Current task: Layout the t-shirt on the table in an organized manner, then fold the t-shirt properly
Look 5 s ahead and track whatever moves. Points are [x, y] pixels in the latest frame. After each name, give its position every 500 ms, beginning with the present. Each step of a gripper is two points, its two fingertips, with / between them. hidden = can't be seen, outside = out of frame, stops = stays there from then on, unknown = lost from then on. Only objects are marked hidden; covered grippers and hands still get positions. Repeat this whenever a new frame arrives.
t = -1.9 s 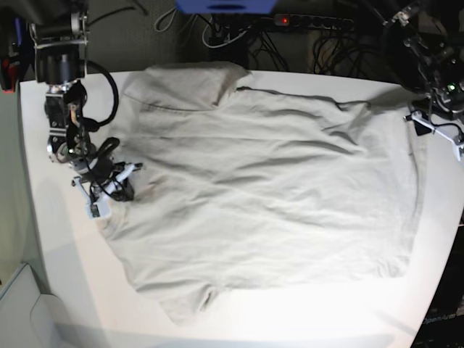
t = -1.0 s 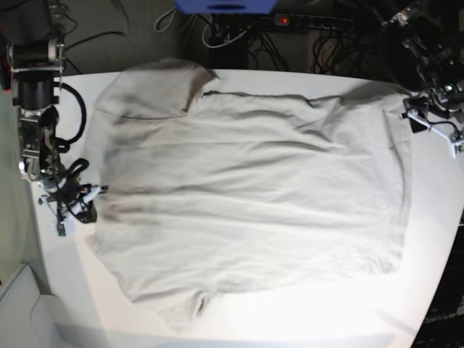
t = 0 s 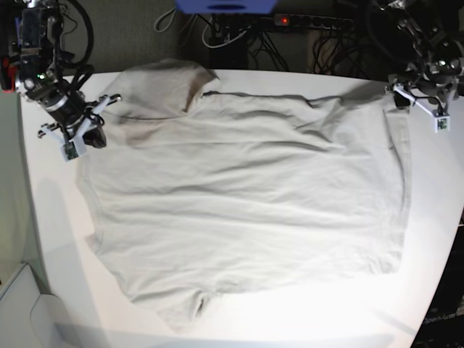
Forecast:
light grey t-shirt: [241, 187] [241, 187] [242, 187] [248, 186] [248, 186] [248, 186] [248, 186] [248, 186] [246, 187] [247, 208] [249, 218]
robot's left gripper: [426, 102]/[399, 105] [411, 116]/[389, 118] [406, 105]/[405, 105] [424, 106]/[423, 106] [424, 107]/[423, 107] [424, 110]/[423, 110] [424, 111]/[423, 111] [424, 112]/[423, 112] [431, 147]/[430, 147] [439, 168]/[437, 168] [438, 187]/[437, 187]
robot's right gripper: [105, 147]/[105, 147] [110, 118]/[109, 119] [112, 118]/[111, 118] [118, 113]/[109, 117] [138, 93]/[124, 102] [139, 83]/[125, 92] [145, 80]/[131, 88] [139, 88]/[137, 89] [135, 120]/[133, 121] [120, 165]/[119, 166] [115, 204]/[114, 205]

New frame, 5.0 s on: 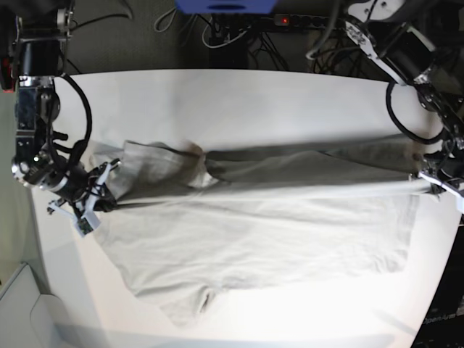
light grey t-shirt: [249, 219] [250, 222] [249, 225] [252, 222] [252, 223] [250, 225] [250, 225] [250, 224] [251, 246] [252, 287] [258, 292]
robot's left gripper: [437, 188]/[436, 189] [435, 199]/[433, 199] [439, 172]/[438, 172] [443, 135]/[441, 135] [445, 137]/[444, 137] [440, 173]/[439, 173] [439, 187]/[438, 187] [433, 187]/[432, 187] [443, 232]/[442, 232] outside outside
robot's right gripper: [115, 206]/[114, 207] [121, 219]/[120, 220] [117, 227]/[116, 228] [118, 227]/[116, 227] [118, 227]/[116, 227] [117, 234]/[115, 235] [116, 241]/[115, 242] [110, 240]/[108, 241] [106, 262]/[105, 263] [60, 341]/[59, 341] [19, 275]/[18, 276]

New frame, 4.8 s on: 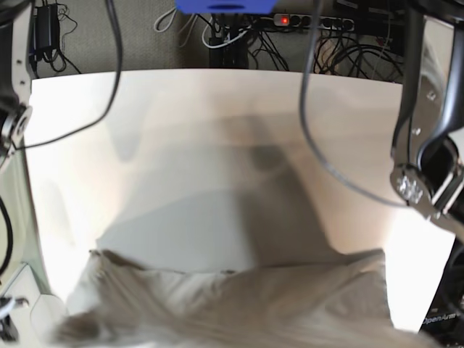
light grey t-shirt: [239, 308] [287, 269] [304, 255] [307, 253] [307, 251] [307, 251] [302, 248] [292, 243] [260, 219] [236, 202] [228, 196]
robot's left gripper: outside [449, 215]/[448, 216] [441, 188]/[440, 189] [437, 177]/[436, 178] [432, 160]/[431, 161] [430, 163]/[429, 163] [430, 163]/[429, 163] [418, 154]/[417, 155] [380, 149]/[379, 149] [380, 145]/[379, 145] [397, 150]/[395, 150]
robot's right gripper: [16, 338]/[15, 338] [65, 219]/[65, 219] [143, 207]/[142, 208] [263, 200]/[253, 213] [277, 219]/[264, 230] [266, 221]/[253, 230] [253, 201]/[250, 203] [172, 205]/[171, 205] [132, 163]/[131, 164] [88, 153]/[88, 153] [73, 151]/[70, 152]

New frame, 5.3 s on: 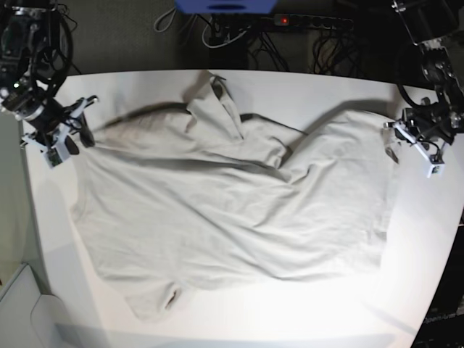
robot's left gripper: [399, 135]/[397, 135] [398, 138]/[397, 138] [389, 137]/[387, 137] [389, 137]/[388, 137] [386, 137]/[384, 137] [385, 137]/[384, 137] [386, 138]/[385, 138] [409, 147]/[408, 148] [410, 155]/[409, 155] [415, 152]/[414, 152] [417, 127]/[416, 127]
robot's right gripper: [92, 145]/[79, 152] [176, 165]/[164, 176] [215, 141]/[204, 158] [235, 133]/[226, 151] [238, 136]/[229, 153] [235, 140]/[234, 143] [213, 174]/[212, 175] [101, 148]/[100, 149] [75, 132]/[74, 133] [142, 86]/[141, 87] [143, 77]/[142, 78]

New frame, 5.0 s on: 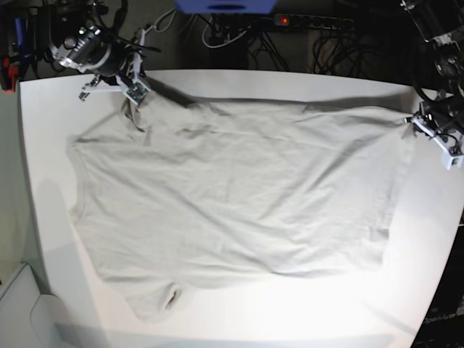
light grey t-shirt: [231, 193] [233, 188] [235, 183] [236, 186] [235, 196] [235, 198] stops
robot's left gripper: [417, 127]/[416, 127] [425, 123]/[424, 123] [425, 124]/[424, 124] [427, 141]/[426, 141] [428, 160]/[427, 160] [425, 160]/[424, 160] [430, 164]/[429, 164] [431, 170]/[430, 171] [423, 179]/[422, 179] [419, 183]/[418, 183] [441, 181]/[416, 184]
robot's right gripper: [143, 77]/[142, 78] [138, 73]/[137, 74] [139, 66]/[138, 67] [121, 105]/[120, 106] [94, 148]/[93, 149] [94, 155]/[93, 156] [108, 171]/[107, 172] [115, 176]/[114, 177] [111, 184]/[110, 185] [111, 190]/[110, 191] [107, 181]/[89, 195]

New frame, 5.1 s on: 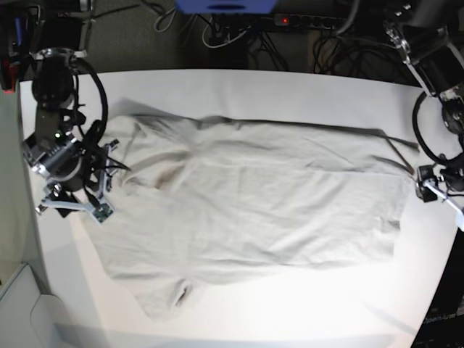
light grey t-shirt: [234, 199] [234, 199] [234, 199] [234, 199] [234, 199] [234, 199] [234, 199] [234, 199] [234, 198] [234, 190] [234, 180]
robot's left gripper: [446, 187]/[419, 192] [438, 146]/[414, 152] [427, 147]/[403, 153] [421, 152]/[397, 157] [410, 158]/[409, 159] [410, 158]/[409, 158] [411, 157]/[410, 158] [411, 157]/[410, 158] [416, 157]/[415, 157] [415, 144]/[414, 144] [414, 117]/[413, 117]
robot's right gripper: [107, 188]/[86, 205] [106, 145]/[84, 160] [108, 141]/[86, 156] [109, 138]/[87, 152] [116, 135]/[97, 148] [147, 113]/[129, 128] [151, 125]/[133, 139] [150, 120]/[141, 127] [137, 131]/[136, 132] [134, 115]/[133, 116] [131, 92]/[130, 93]

